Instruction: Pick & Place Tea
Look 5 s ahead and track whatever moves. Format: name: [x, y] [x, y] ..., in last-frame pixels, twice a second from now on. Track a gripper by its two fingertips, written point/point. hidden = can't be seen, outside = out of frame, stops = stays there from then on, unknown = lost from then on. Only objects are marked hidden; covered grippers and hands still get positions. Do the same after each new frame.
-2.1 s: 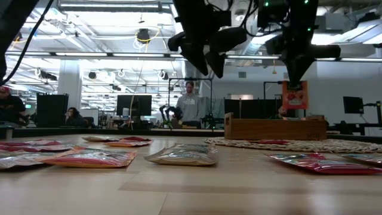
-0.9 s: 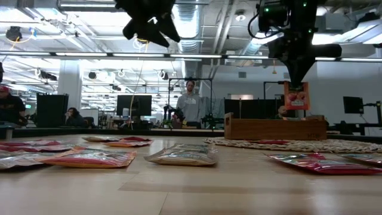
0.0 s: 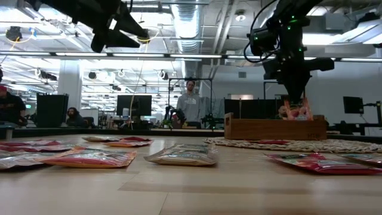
orange tea packet: [298, 112] [299, 112] [298, 117] [297, 123] stops
robot's left gripper: [140, 45]/[147, 35] [140, 46]/[146, 37] [140, 47]/[146, 38] [140, 48]/[146, 38] [139, 49]/[145, 39] [141, 53]/[145, 39] [148, 69]/[153, 55] [162, 51]/[166, 30] [127, 103]/[145, 97] [125, 120]/[144, 115] [132, 120]/[149, 114]
robot's right gripper: [295, 103]/[295, 103] [296, 104]/[296, 104] [296, 104]/[295, 104] [299, 103]/[293, 103] [296, 81]/[292, 82] [309, 49]/[307, 51] [337, 57]/[335, 60] [319, 46]/[316, 52] [319, 40]/[316, 46] stops

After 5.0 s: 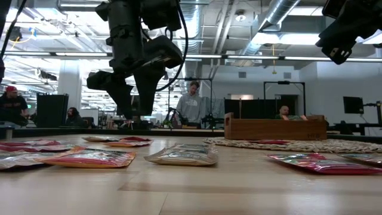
orange tea packet: [127, 143] [127, 143] [127, 143] [127, 143] [127, 143] [127, 141] [129, 137] [130, 128] [216, 55] [219, 52] [222, 49]
robot's left gripper: [132, 120]/[149, 114] [126, 120]/[145, 117] [119, 122]/[145, 119] [118, 130]/[150, 127] [112, 150]/[146, 150] [115, 151]/[137, 152] [118, 142]/[135, 143] [130, 132]/[148, 131] [216, 55]/[229, 48] [228, 41]/[238, 38] [223, 47]/[231, 47]
robot's right gripper: [320, 40]/[317, 46] [320, 40]/[317, 46] [320, 40]/[317, 46] [319, 39]/[316, 44] [318, 36]/[314, 42] [318, 36]/[314, 42] [317, 36]/[314, 42] [317, 36]/[314, 42] [308, 11]/[305, 19] outside/[287, 12] [253, 13]/[251, 36]

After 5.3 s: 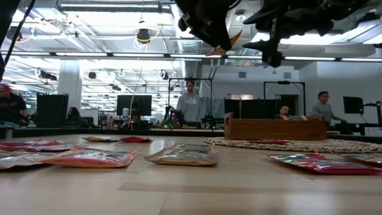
orange tea packet: [224, 47] [222, 48] [221, 49] [222, 49] [254, 57] [282, 65] [297, 76] [296, 82] [296, 87] [299, 90] [301, 102]
robot's left gripper: [222, 48]/[230, 48] [220, 50]/[227, 51] [218, 50]/[226, 51] [219, 49]/[227, 50] [209, 47]/[221, 49] [179, 63]/[188, 69] [173, 61]/[183, 68] [144, 40]/[157, 49] [167, 52]/[179, 59] [186, 66]/[196, 61] [161, 54]/[167, 43]
robot's right gripper: [243, 25]/[242, 45] [228, 27]/[228, 47] [228, 35]/[229, 47] [230, 44]/[230, 44] [240, 46]/[240, 46] [297, 57]/[297, 57] [299, 68]/[299, 68] [297, 79]/[297, 79] [297, 79]/[297, 79] [300, 81]/[300, 81] [300, 94]/[300, 94]

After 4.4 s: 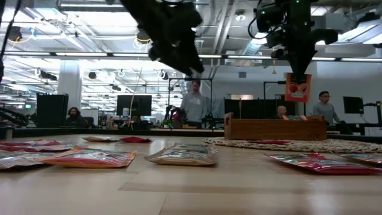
orange tea packet: [298, 88] [301, 100] [300, 110] [298, 111] [297, 112] [296, 118] [296, 121] [296, 121] [295, 121] [291, 121] [287, 122]
wooden tea box: [276, 128] [276, 128] [276, 128] [276, 128] [276, 128] [276, 128] [276, 128] [276, 128] [274, 128] [271, 128] [267, 128]
robot's left gripper: [191, 73]/[201, 71] [163, 55]/[170, 45] [152, 58]/[156, 46] [149, 63]/[152, 51] [149, 63]/[151, 51] [149, 62]/[151, 49] [149, 63]/[150, 50] [149, 64]/[150, 50] [148, 66]/[149, 54] stops
robot's right gripper: [299, 80]/[299, 80] [301, 92]/[301, 92] [298, 102]/[298, 102] [295, 103]/[295, 103] [295, 103]/[295, 103] [297, 103]/[294, 104] [299, 103]/[295, 104] [299, 102]/[296, 104] [302, 114]/[300, 116] [310, 122]/[307, 124] [305, 121]/[302, 123]

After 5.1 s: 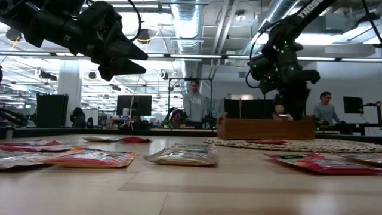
robot's left gripper: [147, 69]/[148, 56] [147, 70]/[148, 57] [146, 71]/[147, 59] [146, 71]/[147, 59] [146, 71]/[146, 55] [146, 67]/[146, 48] [146, 67]/[148, 45] [157, 44]/[156, 21] [148, 42]/[157, 13] [154, 65]/[176, 41] [121, 82]/[157, 61]
robot's right gripper: [298, 119]/[296, 120] [286, 121]/[284, 121] [299, 127]/[299, 127] [303, 115]/[303, 115] [305, 92]/[305, 92] [330, 68]/[330, 68] [338, 70]/[338, 70] [325, 60]/[325, 60] [332, 28]/[332, 28] [330, 13]/[330, 13] [333, 13]/[333, 13]

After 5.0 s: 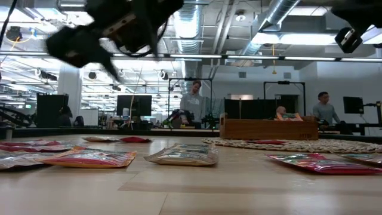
orange tea packet: [91, 158] [91, 158] [91, 158] [89, 157] [95, 155] [102, 155] [87, 155] [80, 154] [79, 152] [76, 150] [109, 123]
beige tea packet: [18, 159] [18, 159] [18, 159] [18, 159] [27, 158] [38, 156] [27, 154] [21, 154] [21, 153] [23, 149] [33, 153]
robot's left gripper: [121, 82]/[157, 61] [64, 99]/[119, 86] [67, 140]/[121, 130] [70, 160]/[123, 153] [90, 159]/[137, 149] [100, 158]/[146, 147] [71, 159]/[115, 156] [68, 158]/[95, 158] [76, 158]/[89, 158] [77, 148]/[82, 148] [115, 119]/[119, 119]
robot's right gripper: [333, 13]/[333, 13] [334, 14]/[334, 14] [336, 11]/[336, 11] [336, 11]/[336, 11] [336, 11]/[336, 11] [336, 11]/[336, 11] [336, 8]/[335, 8] [335, 5]/[335, 5] stops

